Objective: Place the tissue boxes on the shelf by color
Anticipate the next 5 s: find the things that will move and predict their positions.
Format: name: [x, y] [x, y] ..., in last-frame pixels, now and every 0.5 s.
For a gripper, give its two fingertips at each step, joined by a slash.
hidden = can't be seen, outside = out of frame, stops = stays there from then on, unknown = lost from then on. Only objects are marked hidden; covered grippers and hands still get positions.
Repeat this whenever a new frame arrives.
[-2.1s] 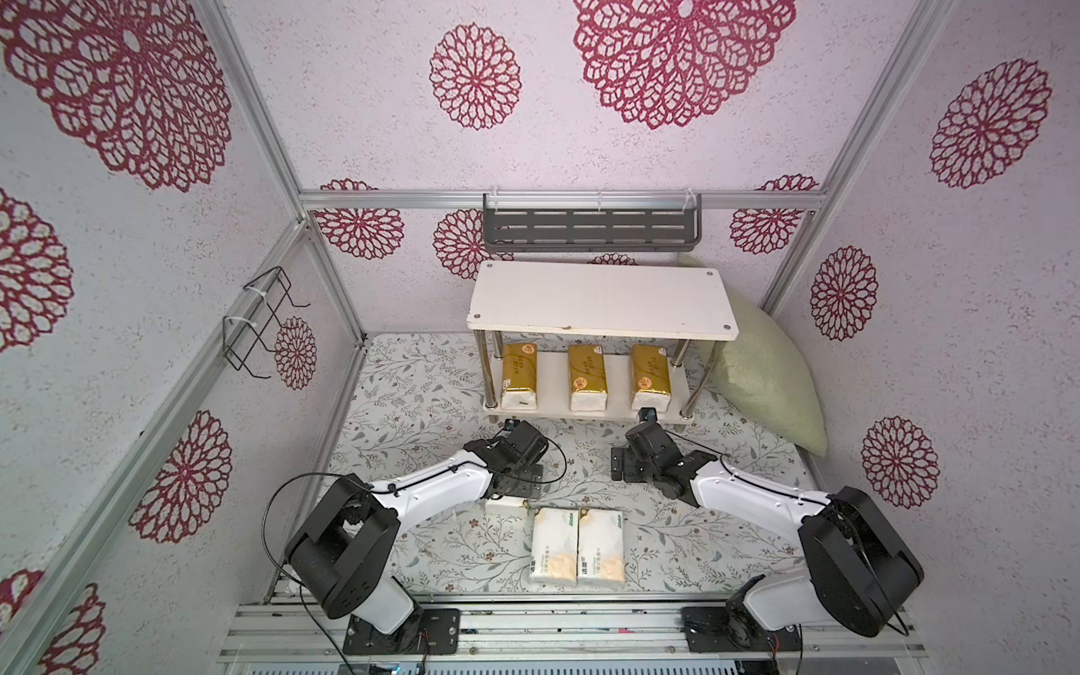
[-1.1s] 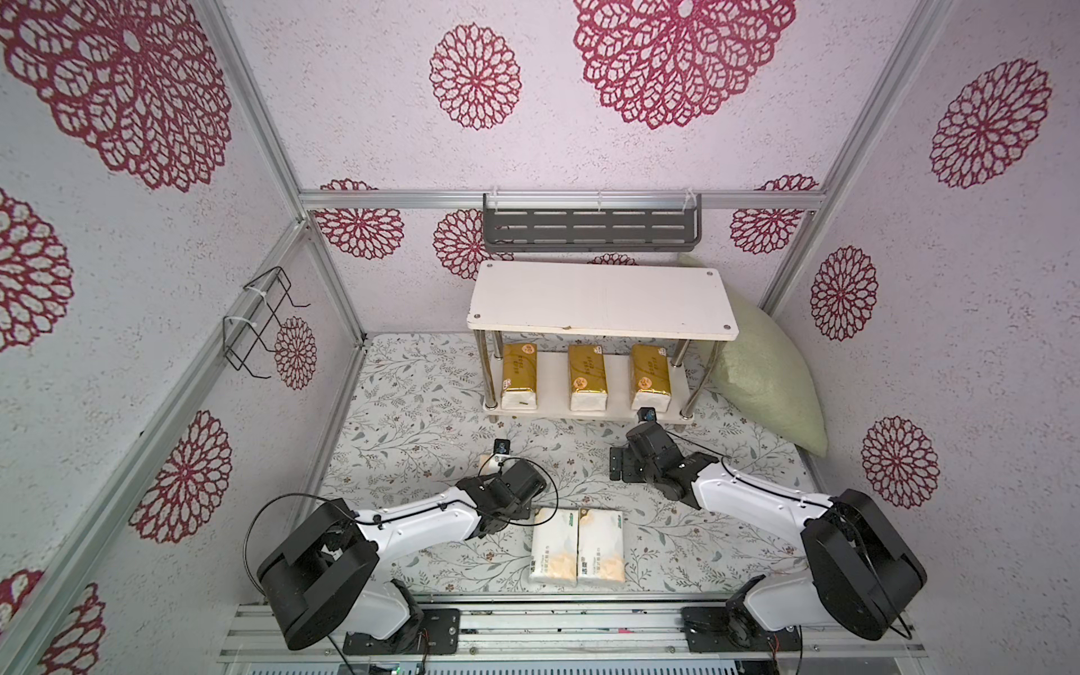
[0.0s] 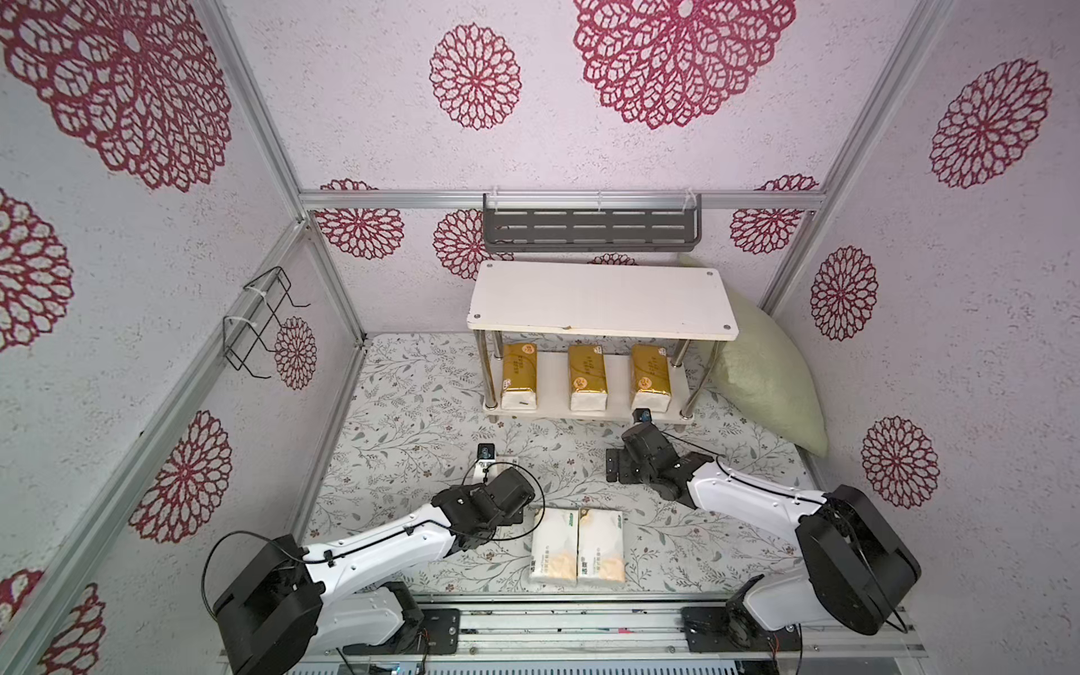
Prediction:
white tissue pack: [499, 486] [499, 486] [498, 486] [498, 485] [498, 480] [499, 473] [505, 460] [513, 431] [525, 394] [532, 343] [530, 300]
robot's left gripper: [468, 497]/[513, 497] [472, 502]/[517, 501] [471, 505]/[515, 505] [474, 508]/[517, 508] [478, 505]/[515, 507] [478, 494]/[515, 496] [481, 482]/[519, 485] [488, 455]/[529, 461] [498, 418]/[541, 429] [498, 362]/[543, 374] [496, 326]/[539, 334]

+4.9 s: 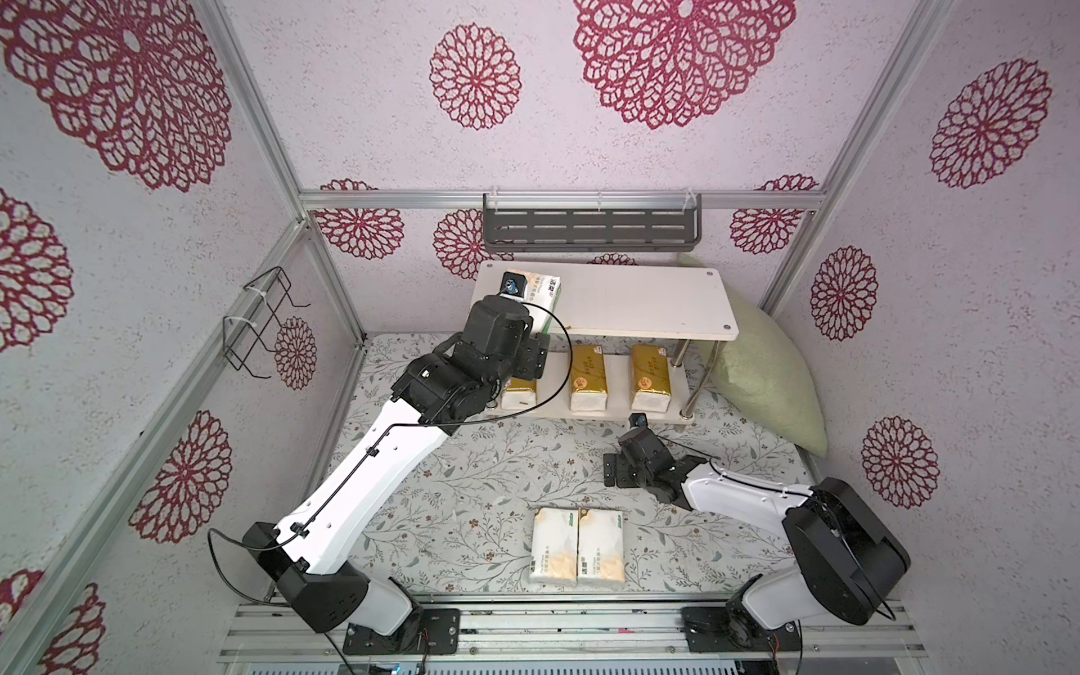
white tissue pack: [532, 304] [529, 280] [528, 271] [526, 270] [524, 272] [521, 276] stops
robot's left gripper: [497, 329]/[540, 339] [495, 300]/[536, 305] [498, 291]/[538, 294] [497, 291]/[536, 294] stops

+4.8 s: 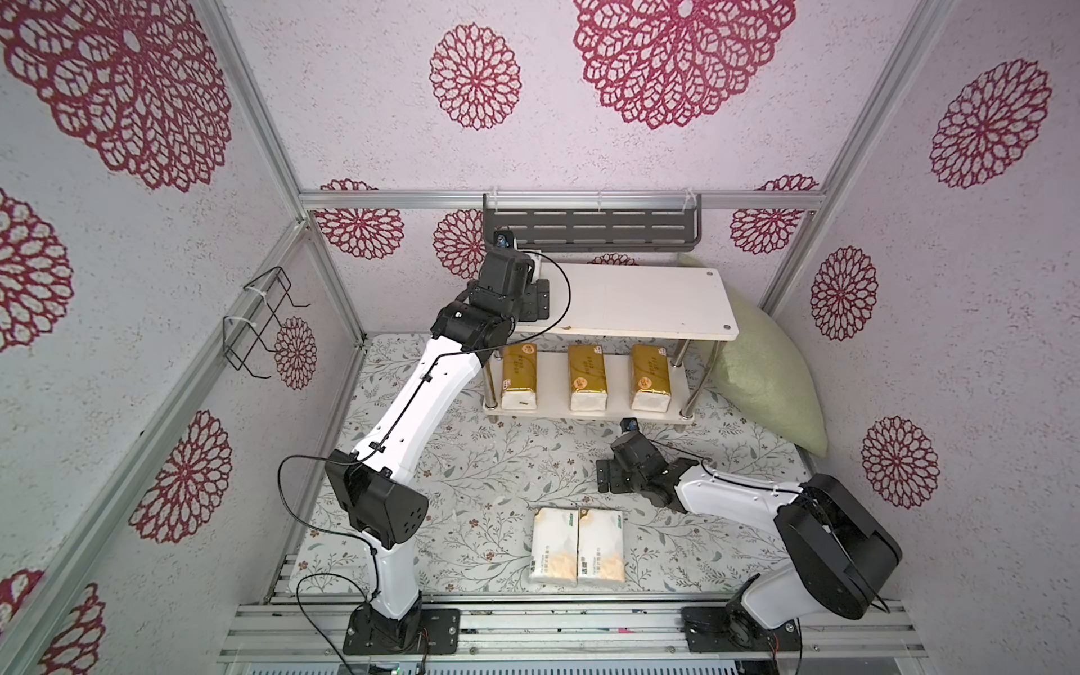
robot's left gripper: [490, 290]/[538, 289] [489, 286]/[538, 285] [485, 278]/[535, 275] [465, 268]/[516, 262] [396, 324]/[448, 309] [398, 422]/[445, 405] [464, 485]/[508, 475] [519, 508]/[563, 511] [533, 524]/[579, 535] [531, 530]/[578, 540] [532, 535]/[578, 544]
robot's right gripper: [599, 472]/[640, 469] [598, 473]/[638, 469] [598, 473]/[638, 469] [597, 471]/[637, 468] [597, 473]/[637, 469] [601, 464]/[642, 462] [633, 463]/[675, 465] [640, 470]/[682, 473] stops

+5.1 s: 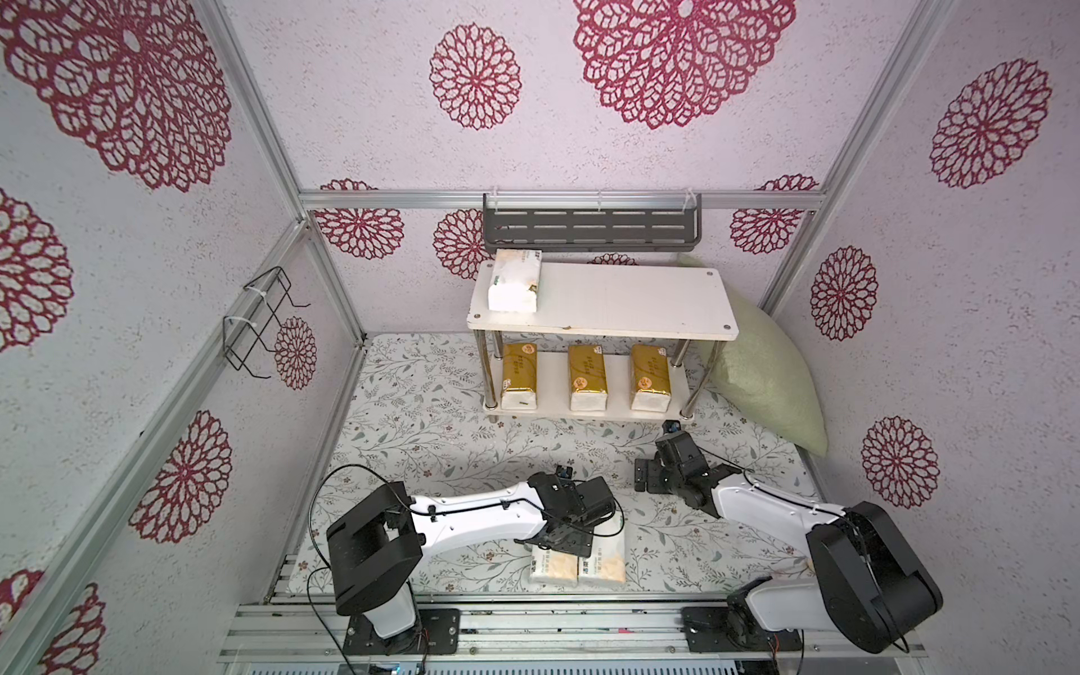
white tissue pack: [555, 545] [553, 543] [547, 537] [533, 491] stops
robot's left gripper: [533, 535]/[579, 544] [532, 538]/[578, 546] [523, 528]/[563, 532] [509, 485]/[548, 487] [509, 473]/[551, 480] [509, 477]/[552, 482] [505, 497]/[549, 500] [503, 504]/[547, 504] stops

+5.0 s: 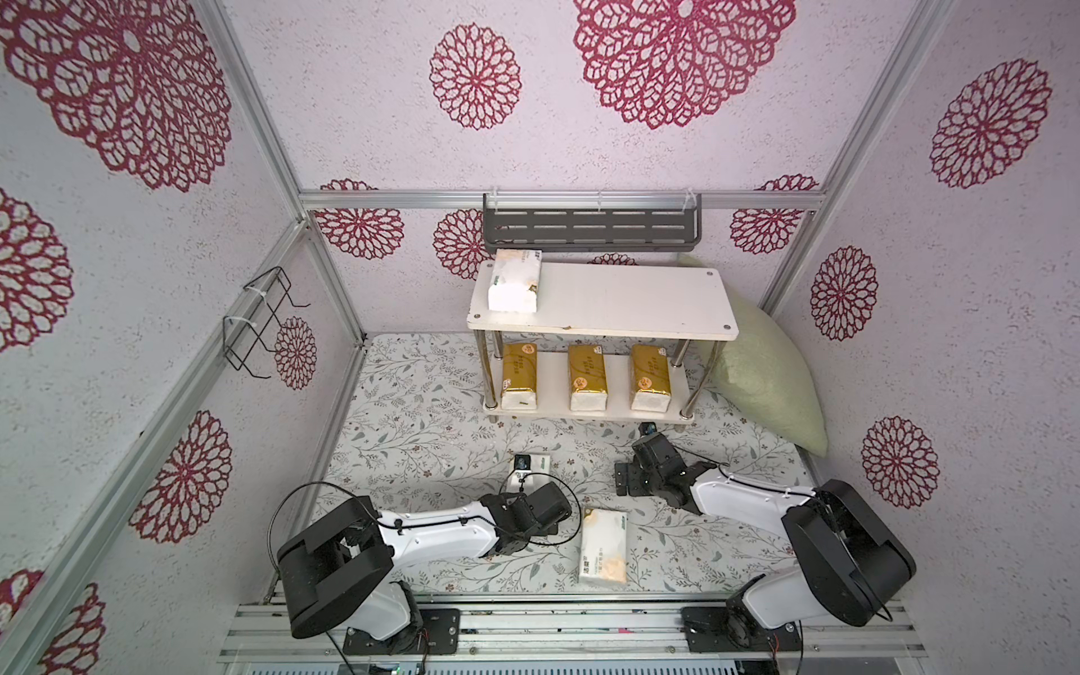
white tissue pack: [530, 486] [536, 475] [543, 464] [556, 435] [574, 396] [588, 351] [599, 307] [597, 297] [602, 292] stops
robot's left gripper: [505, 508]/[548, 510] [506, 510]/[547, 511] [512, 493]/[554, 496] [529, 445]/[576, 452] [542, 406]/[592, 419] [555, 367]/[607, 381] [561, 324]/[614, 333] [568, 308]/[616, 310] [572, 303]/[619, 303] [572, 298]/[623, 296] [576, 297]/[625, 295]

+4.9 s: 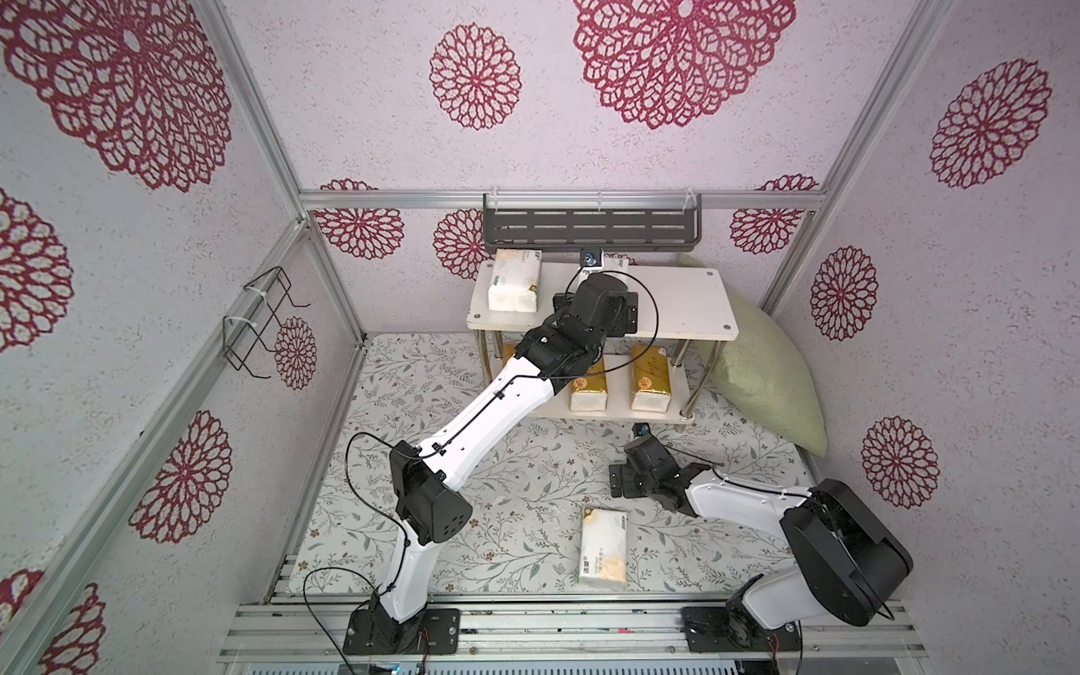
robot's left gripper: [576, 297]/[626, 296] [573, 291]/[624, 288] [574, 287]/[626, 285] [575, 272]/[628, 270] [566, 281]/[619, 280] [523, 288]/[583, 290] [498, 411]/[547, 414] [516, 456]/[561, 458] [525, 470]/[569, 472] stops
robot's right gripper: [612, 477]/[653, 474] [611, 478]/[652, 475] [610, 479]/[651, 475] [602, 472]/[643, 465] [593, 438]/[633, 426] [613, 404]/[651, 392] [626, 358]/[654, 347] [623, 341]/[648, 330] [622, 330]/[647, 319] [623, 326]/[648, 315] [618, 321]/[645, 310]

